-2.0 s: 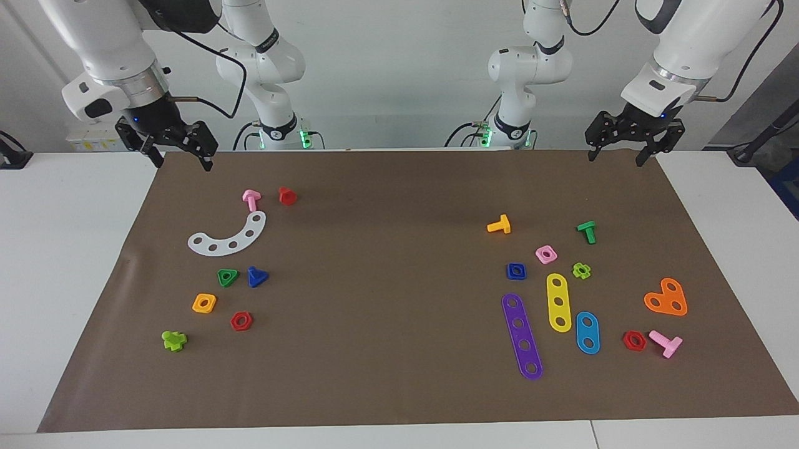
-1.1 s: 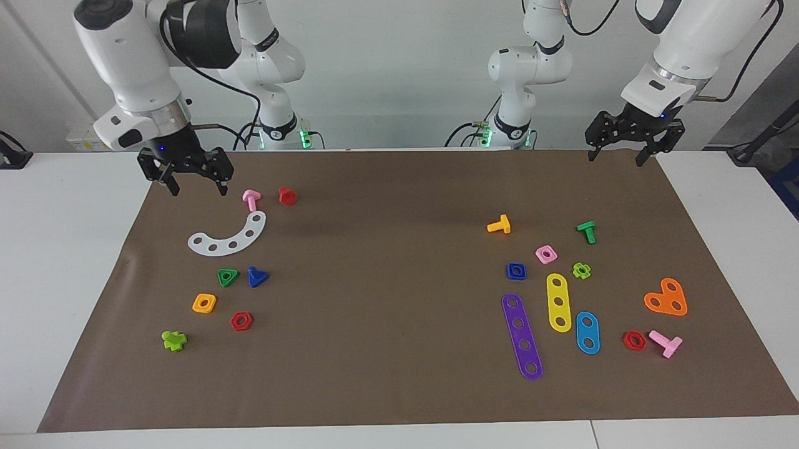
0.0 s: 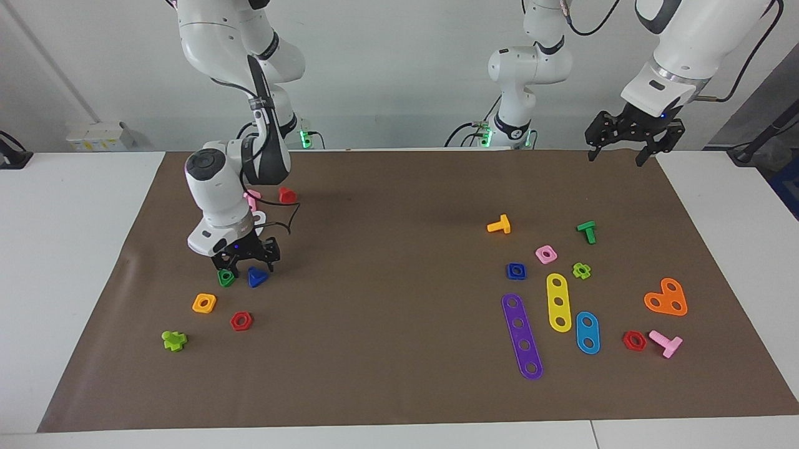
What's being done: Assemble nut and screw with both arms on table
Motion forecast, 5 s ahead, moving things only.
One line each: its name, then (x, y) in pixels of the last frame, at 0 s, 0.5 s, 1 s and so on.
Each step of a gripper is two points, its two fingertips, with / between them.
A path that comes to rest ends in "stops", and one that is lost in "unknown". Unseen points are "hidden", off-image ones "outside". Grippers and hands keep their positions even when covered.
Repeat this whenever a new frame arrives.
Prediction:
blue triangular-head screw: (257, 277) (257, 277) (257, 277) (261, 275) (309, 260) (379, 247) (398, 253) (405, 259) stops
blue square nut: (516, 271) (516, 271) (516, 271) (516, 271) (516, 271) (516, 271) (516, 271) (516, 271) (516, 271) (493, 267) (440, 257)
robot's left gripper: (594, 157)/(639, 161) (594, 157)/(639, 161) (594, 157)/(639, 161) (594, 157)/(639, 161) (585, 178)/(629, 182) (546, 216)/(585, 221) (509, 258)/(542, 262) (502, 271)/(531, 274) (509, 271)/(526, 273) (480, 271)/(497, 272) (429, 257)/(446, 258)
robot's right gripper: (238, 276)/(269, 271) (245, 277)/(264, 275) (250, 278)/(259, 276) (248, 278)/(256, 277) (298, 259)/(306, 259) (387, 245)/(394, 245) (402, 252)/(409, 253) (395, 255)/(416, 256) (331, 248)/(368, 255) (238, 229)/(278, 234) (181, 188)/(222, 191)

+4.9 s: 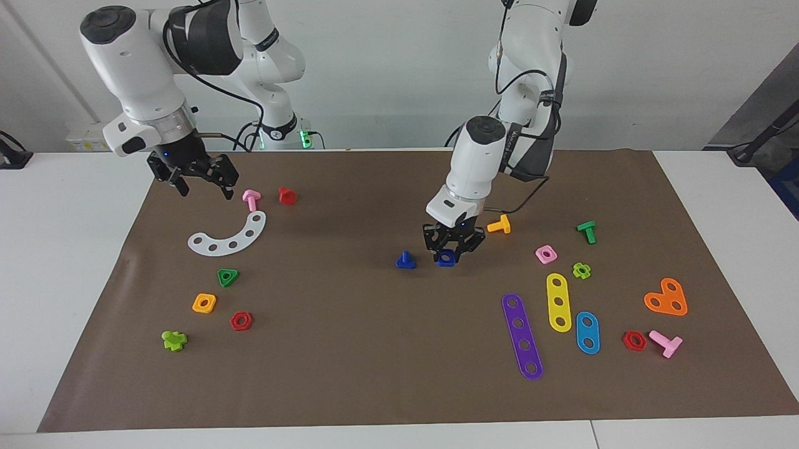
blue square nut: (446, 258) (421, 251) (412, 254) (407, 252) (406, 253) stops
robot's left gripper: (438, 260)/(456, 261) (411, 254)/(428, 255) (402, 256)/(419, 258) (398, 253)/(415, 255) (399, 255)/(415, 257) (390, 251)/(421, 255) (415, 234)/(451, 238) (474, 222)/(511, 222) (543, 198)/(582, 200) (590, 182)/(633, 182) (605, 160)/(650, 161)
robot's right gripper: (188, 194)/(229, 197) (164, 168)/(208, 170) (163, 173)/(209, 175) (163, 167)/(210, 168) stops

